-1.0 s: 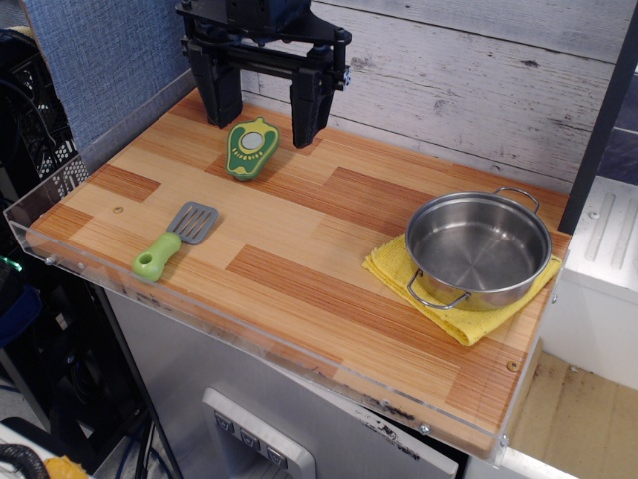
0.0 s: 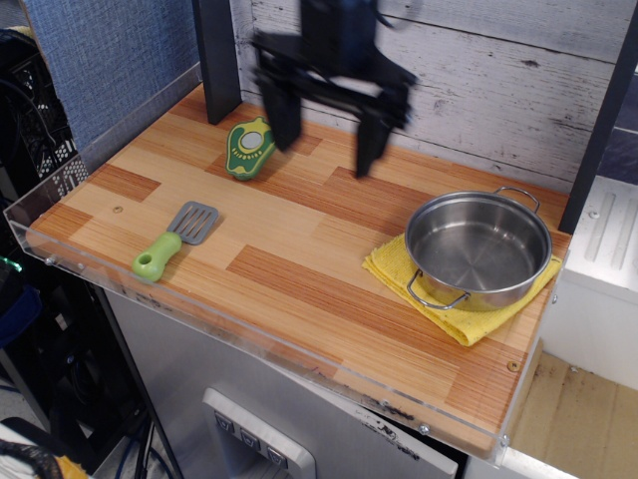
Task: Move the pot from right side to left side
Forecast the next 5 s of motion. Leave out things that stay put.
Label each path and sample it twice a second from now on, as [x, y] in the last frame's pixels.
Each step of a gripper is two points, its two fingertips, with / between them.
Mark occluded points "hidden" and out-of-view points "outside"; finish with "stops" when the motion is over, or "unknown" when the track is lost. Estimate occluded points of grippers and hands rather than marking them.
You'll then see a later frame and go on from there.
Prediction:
steel pot: [477, 250] [477, 250] [477, 250] [478, 250] [478, 250] [498, 240] [530, 203] [422, 163] [341, 177] [322, 185] [320, 178]
black robot gripper: [284, 150]/[362, 177] [329, 180]/[402, 207] [375, 211]/[443, 237] [387, 223]/[440, 243] [403, 236]/[432, 247] [420, 232]/[435, 237] [446, 196]/[462, 200] [350, 160]/[365, 164] [278, 170]/[291, 174] [262, 179]/[275, 184] [260, 179]/[273, 184]

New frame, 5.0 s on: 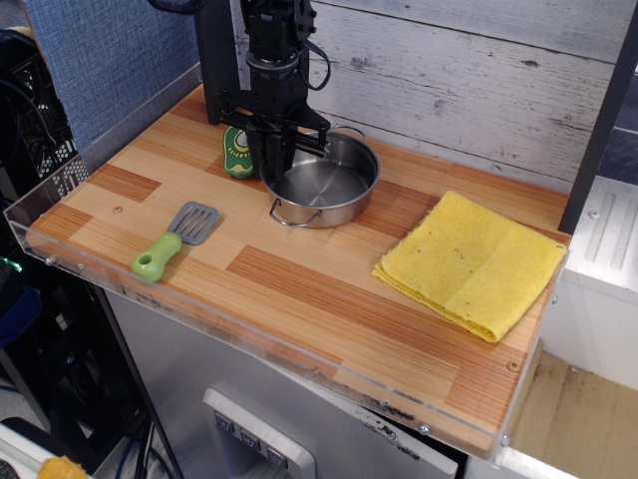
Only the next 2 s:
black robot gripper: [260, 179]/[273, 184] [253, 181]/[275, 189] [221, 143]/[277, 162] [244, 102]/[306, 119] [282, 90]/[346, 110]

